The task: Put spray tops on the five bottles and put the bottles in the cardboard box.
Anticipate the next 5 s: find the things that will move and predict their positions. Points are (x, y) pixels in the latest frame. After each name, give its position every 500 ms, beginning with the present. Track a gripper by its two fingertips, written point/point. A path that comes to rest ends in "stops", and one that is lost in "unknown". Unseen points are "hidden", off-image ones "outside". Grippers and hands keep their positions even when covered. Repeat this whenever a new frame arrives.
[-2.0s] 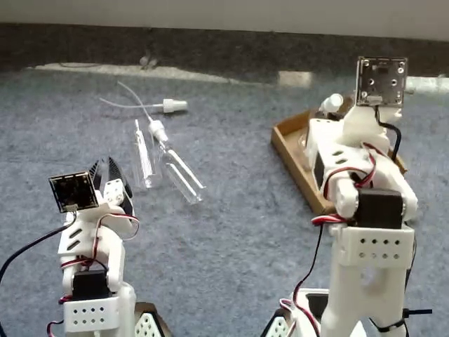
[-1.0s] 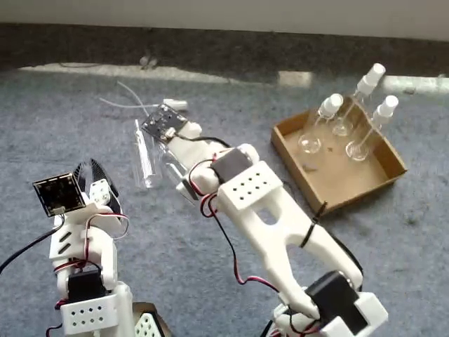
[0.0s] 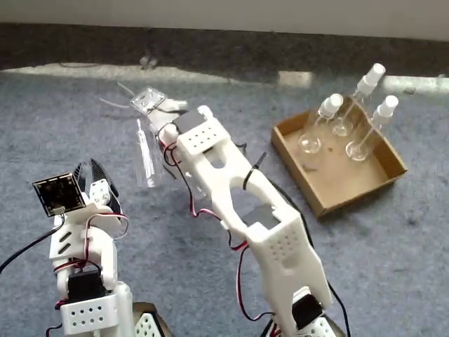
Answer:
clear plastic bottle: (188, 173) (205, 157) (224, 152) (257, 190) (262, 201) (264, 210) (262, 212) (258, 209) (260, 209) (266, 204) (277, 198)
left gripper: (81, 162)/(91, 159) (81, 162)/(91, 159) (83, 161)/(93, 158) (83, 161)/(93, 158) (83, 161)/(93, 158) (83, 161)/(93, 158) (86, 161)/(96, 158) (91, 159)/(101, 157) (92, 159)/(102, 157) (97, 160)/(107, 158) (124, 161)/(134, 162)
right gripper: (173, 177)/(198, 163) (193, 165)/(217, 151) (210, 159)/(237, 145) (241, 197)/(270, 183) (246, 207)/(274, 194) (249, 216)/(277, 203) (247, 217)/(274, 204) (243, 214)/(270, 202) (246, 220)/(272, 206) (249, 211)/(277, 199) (255, 193)/(287, 184)

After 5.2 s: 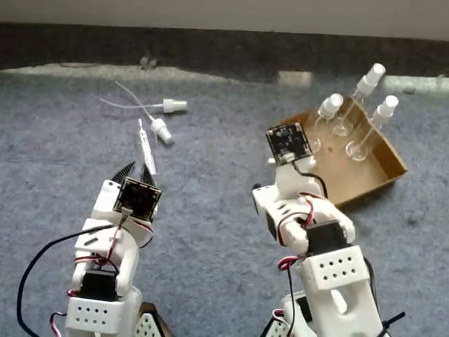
clear plastic bottle: (282, 195) (279, 192) (278, 185) (276, 190) (273, 192) stops
white spray top with tube: (160, 106) (160, 106) (160, 106) hidden (160, 106) (160, 106) (160, 111) (159, 107) (159, 103) (160, 105) (122, 161)
left gripper: (135, 161)/(145, 164) (123, 157)/(132, 161) (128, 130)/(137, 135) (146, 115)/(161, 130) (160, 100)/(171, 120) (165, 98)/(173, 118) (166, 103)/(173, 116) (165, 96)/(172, 105) (166, 91)/(175, 100) (169, 92)/(179, 102) (134, 141)/(145, 152)
right gripper: (257, 185)/(291, 178) (254, 187)/(290, 179) (255, 185)/(290, 178) (254, 190)/(290, 182) (251, 191)/(287, 183) stops

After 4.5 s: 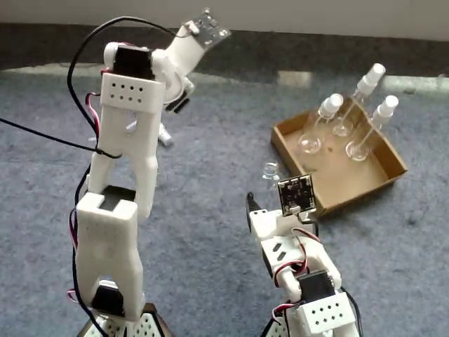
clear plastic bottle: (272, 192) (272, 192) (272, 192) (272, 192) (272, 192) (272, 192) (272, 192) (272, 192) (266, 188) (258, 182) (229, 187)
white spray top with tube: (160, 105) (122, 161) hidden hidden hidden hidden (116, 203) (116, 204) hidden hidden (123, 135)
left gripper: (169, 92)/(179, 102) (134, 141)/(145, 152) (112, 181)/(124, 190) (108, 196)/(121, 201) (110, 195)/(123, 199) (112, 194)/(125, 199) (114, 193)/(127, 198) (114, 194)/(127, 200) (103, 175)/(118, 180) (88, 151)/(106, 155) (109, 132)/(130, 136)
right gripper: (250, 192)/(286, 183) (250, 192)/(286, 183) (250, 192)/(286, 183) (250, 192)/(286, 183) (250, 192)/(286, 183) (250, 192)/(286, 183) (250, 192)/(286, 183) (250, 192)/(286, 183) (244, 187)/(280, 178) (238, 182)/(273, 171) (208, 187)/(242, 170)

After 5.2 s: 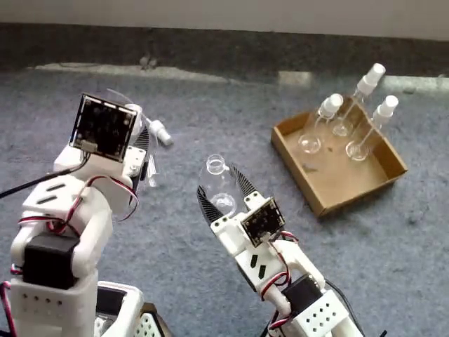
white spray top with tube: (133, 131) (134, 91) (196, 93) (196, 94) (195, 96) (190, 103) (204, 127) (219, 150) (218, 154) (218, 159) (221, 161)
left gripper: (123, 122)/(146, 126) (111, 67)/(148, 62) (172, 74)/(208, 72) (172, 75)/(208, 72) (171, 77)/(207, 75) (167, 84)/(202, 83) (187, 108)/(217, 112) (208, 132)/(233, 141) (207, 137)/(232, 146) (207, 143)/(232, 152) (210, 150)/(235, 158)

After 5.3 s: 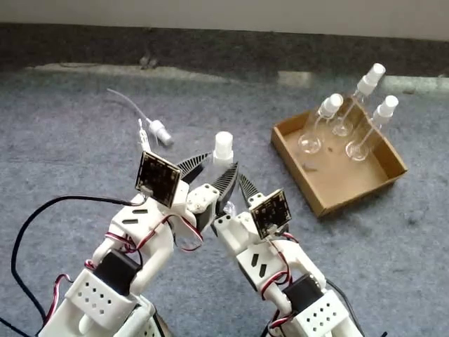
clear plastic bottle: (224, 188) (233, 183) (235, 184) (250, 169) (235, 140) (196, 157) (199, 158) (195, 157) (197, 163) (199, 155) (292, 130)
white spray top with tube: (224, 159) (236, 154) (234, 155) (253, 138) (240, 103) (194, 121) (198, 123) (195, 122) (194, 129) (213, 149) (304, 127)
left gripper: (211, 153)/(238, 161) (206, 160)/(241, 175) (184, 178)/(199, 182) (193, 196)/(204, 199) (219, 210)/(229, 216) (195, 191)/(206, 196) (178, 172)/(189, 176) (194, 194)/(205, 198) (193, 199)/(205, 203) (186, 184)/(197, 187) (185, 180)/(196, 183)
right gripper: (205, 187)/(239, 173) (214, 180)/(249, 167) (214, 180)/(249, 165) (228, 164)/(268, 154) (211, 136)/(255, 122) (173, 158)/(214, 137) (175, 159)/(217, 138) (172, 158)/(214, 137) (173, 162)/(213, 142) (181, 159)/(219, 139) (273, 126)/(313, 121)

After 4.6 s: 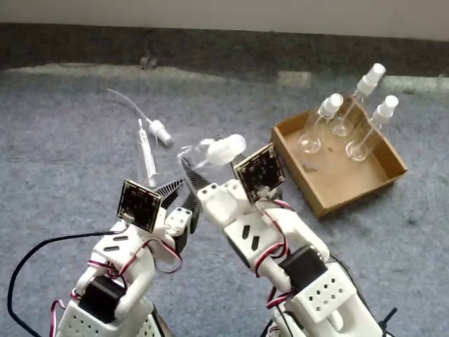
clear plastic bottle: (199, 153) (315, 124) (324, 132) (333, 141) (342, 149) (337, 152) (338, 146) (339, 140) (340, 140) (342, 142) (344, 143)
white spray top with tube: (217, 153) (326, 120) (337, 122) (347, 125) (357, 127) (351, 131) (353, 123) (354, 117) (355, 117) (358, 119) (361, 121)
right gripper: (182, 157)/(221, 138) (295, 119)/(336, 117) (306, 128)/(344, 127) (317, 137)/(352, 138) (328, 147)/(360, 148) (321, 145)/(353, 146) (321, 139)/(354, 140) (322, 134)/(354, 136) (323, 135)/(354, 137) (323, 139)/(356, 141) (324, 143)/(357, 144)

